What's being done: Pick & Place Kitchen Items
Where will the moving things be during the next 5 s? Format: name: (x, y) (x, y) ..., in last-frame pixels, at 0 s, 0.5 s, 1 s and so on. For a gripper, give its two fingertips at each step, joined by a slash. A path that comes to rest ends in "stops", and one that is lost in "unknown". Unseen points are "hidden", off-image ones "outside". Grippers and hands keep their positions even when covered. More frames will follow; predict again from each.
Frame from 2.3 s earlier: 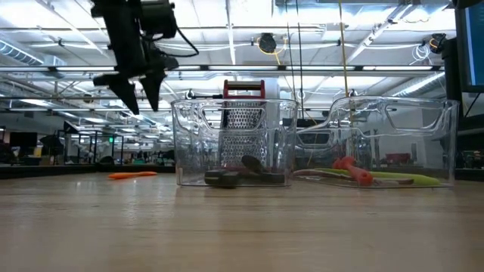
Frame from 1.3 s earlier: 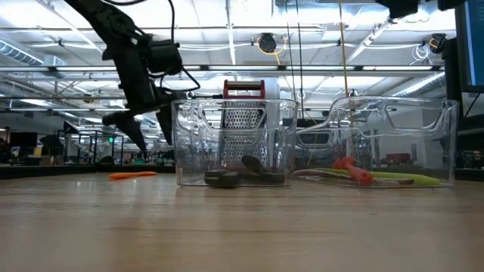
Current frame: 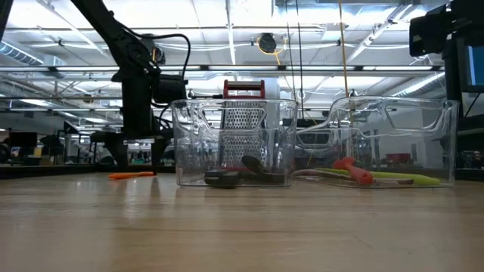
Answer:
orange spatula: (132, 175) (136, 175) (127, 175) (119, 176) (118, 177) (117, 177) (116, 176) (114, 176) (112, 159) (110, 88) (75, 25)
robot's left gripper: (127, 179)/(155, 178) (133, 184)/(139, 184) (130, 177)/(131, 177) (114, 174)/(115, 174) (121, 170)/(122, 170) (143, 156)/(158, 156) (137, 180)/(160, 181) (133, 185)/(145, 187) (129, 179)/(130, 179) (149, 96)/(149, 96) (132, 36)/(133, 35)

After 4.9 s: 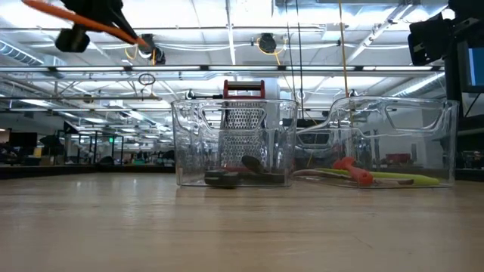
orange spatula: (85, 22) (38, 38) (11, 48) hidden hidden hidden hidden hidden hidden hidden hidden
robot's left gripper: (138, 42)/(138, 41) (90, 41)/(91, 40) outside outside outside outside outside outside outside outside (150, 47)/(152, 37)

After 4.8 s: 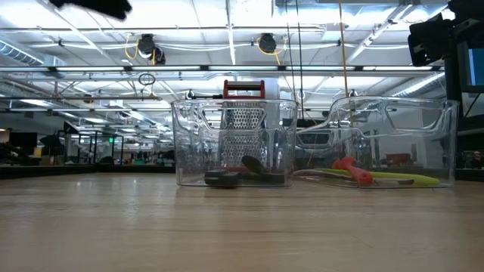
robot's left gripper: (126, 12)/(131, 5) (191, 51)/(189, 39) (152, 26)/(148, 14) (128, 54)/(119, 43) (120, 66)/(110, 55) (117, 63)/(106, 51) (117, 64)/(106, 53) (118, 66)/(107, 56) (119, 81)/(110, 71) stops
robot's right gripper: (448, 10)/(411, 33) (448, 9)/(411, 33) (449, 11)/(411, 33) outside/(439, 20) outside/(428, 22) outside/(448, 28) outside outside outside/(478, 37) stops

